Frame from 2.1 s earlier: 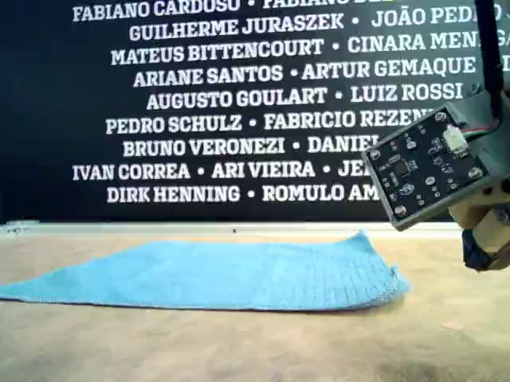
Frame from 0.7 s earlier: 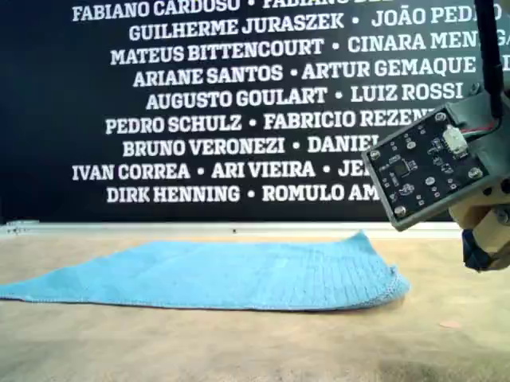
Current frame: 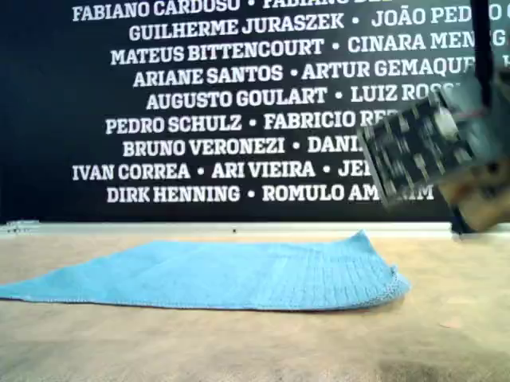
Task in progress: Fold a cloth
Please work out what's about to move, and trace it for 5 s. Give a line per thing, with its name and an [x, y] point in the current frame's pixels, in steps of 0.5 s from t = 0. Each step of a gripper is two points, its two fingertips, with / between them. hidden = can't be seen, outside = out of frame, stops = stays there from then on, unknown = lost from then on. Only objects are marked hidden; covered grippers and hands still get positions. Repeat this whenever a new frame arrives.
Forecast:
left gripper: outside outside outside outside outside outside [0, 298]/[6, 266] [0, 301]/[7, 269] [0, 303]/[18, 271] [5, 299]/[34, 269] [15, 296]/[36, 274]
right gripper: [461, 234]/[453, 225] [424, 113]/[419, 103] [402, 139]/[397, 127] [401, 208]/[393, 180] [407, 284]/[392, 254] [404, 299]/[389, 270] [394, 290]/[381, 264] [392, 301]/[379, 276] [388, 314]/[376, 290] [381, 308]/[370, 287] [378, 305]/[372, 291]

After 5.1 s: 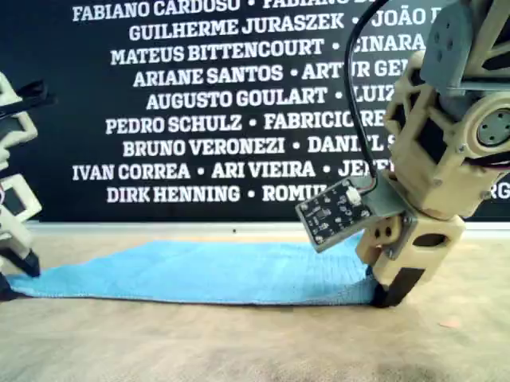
blue cloth: [228, 273] [226, 271] [219, 261] [219, 237] [228, 237] [231, 252] [231, 254] [233, 254] [236, 253] [230, 256] [230, 256]
left gripper: [18, 295]/[37, 275] [16, 276]/[22, 267] outside [48, 196]/[53, 187] [95, 207]/[99, 199] [124, 216]/[127, 209] [128, 226]/[134, 213] [120, 227]/[126, 205] [118, 214]/[131, 177] [98, 163]/[111, 123] [48, 129]/[61, 89]
right gripper: [377, 305]/[372, 292] [377, 289]/[372, 280] [385, 256]/[380, 248] [363, 193]/[359, 185] [364, 200]/[360, 193] [359, 228]/[355, 222] [358, 234]/[354, 228] [358, 231]/[353, 224] [356, 211]/[346, 199] [367, 201]/[352, 186] [397, 167]/[377, 149]

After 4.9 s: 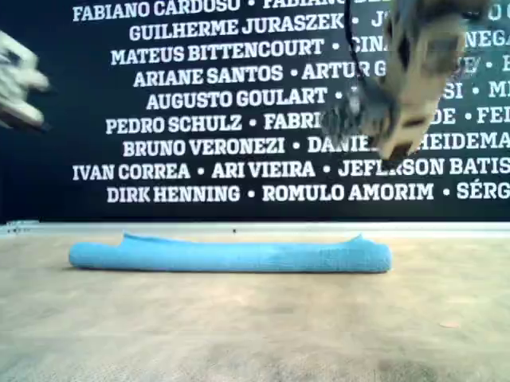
left gripper: [48, 129]/[61, 89] outside outside outside outside [33, 259]/[50, 218] [77, 275]/[95, 235] [93, 275]/[109, 237] [95, 274]/[110, 237] [103, 271]/[117, 236] [117, 267]/[128, 233]
right gripper: [385, 169]/[367, 151] [444, 163]/[420, 140] [487, 161]/[459, 137] [469, 175]/[445, 161] [456, 178]/[434, 161] [415, 215]/[400, 196] [391, 259]/[376, 239] [383, 260]/[368, 237] [378, 260]/[363, 234] [370, 278]/[353, 244] [365, 274]/[353, 244]

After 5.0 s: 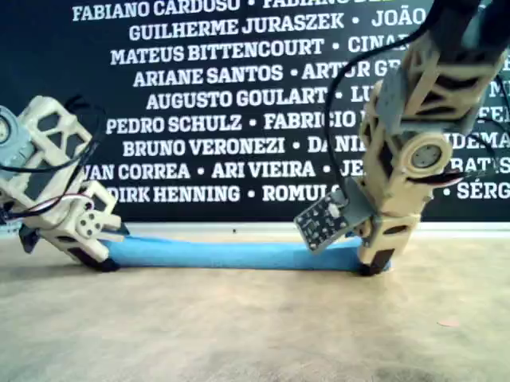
blue cloth: [236, 254] [236, 255] [234, 253] [232, 252] [231, 266] [231, 274] [229, 277] stops
left gripper: [117, 267]/[128, 233] [120, 267]/[131, 232] [103, 260]/[111, 236] [86, 254]/[91, 240] [55, 270]/[60, 256] [36, 287]/[43, 272] [31, 290]/[43, 266] outside outside outside outside
right gripper: [365, 274]/[353, 244] [359, 270]/[353, 254] [366, 265]/[360, 252] [372, 260]/[367, 250] [391, 277]/[386, 266] [397, 285]/[391, 273] [407, 283]/[392, 259] [421, 255]/[401, 225] [420, 250]/[396, 214] [414, 250]/[389, 209] [409, 251]/[381, 204]

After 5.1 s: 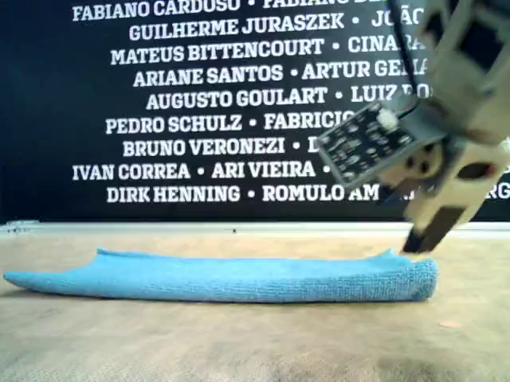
blue cloth: [229, 279] [229, 279] [229, 280] [228, 278] [228, 271] [189, 257] [146, 258] [135, 266] stops
right gripper: [408, 251]/[379, 203] [392, 295]/[366, 249] [387, 310]/[367, 276] [373, 285]/[362, 268] [336, 225]/[331, 216] [204, 187]/[198, 180] [88, 189]/[83, 182] [61, 220]/[54, 210] [89, 179]/[72, 156] [244, 155]/[225, 131] [393, 125]/[374, 99]

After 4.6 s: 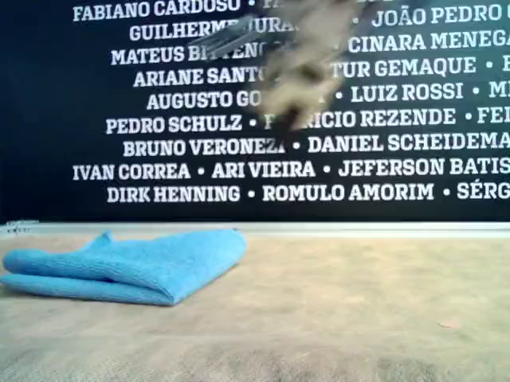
right gripper: [273, 148]/[254, 124] [423, 120]/[404, 92] outside outside [508, 224]/[503, 205] outside outside outside outside outside outside

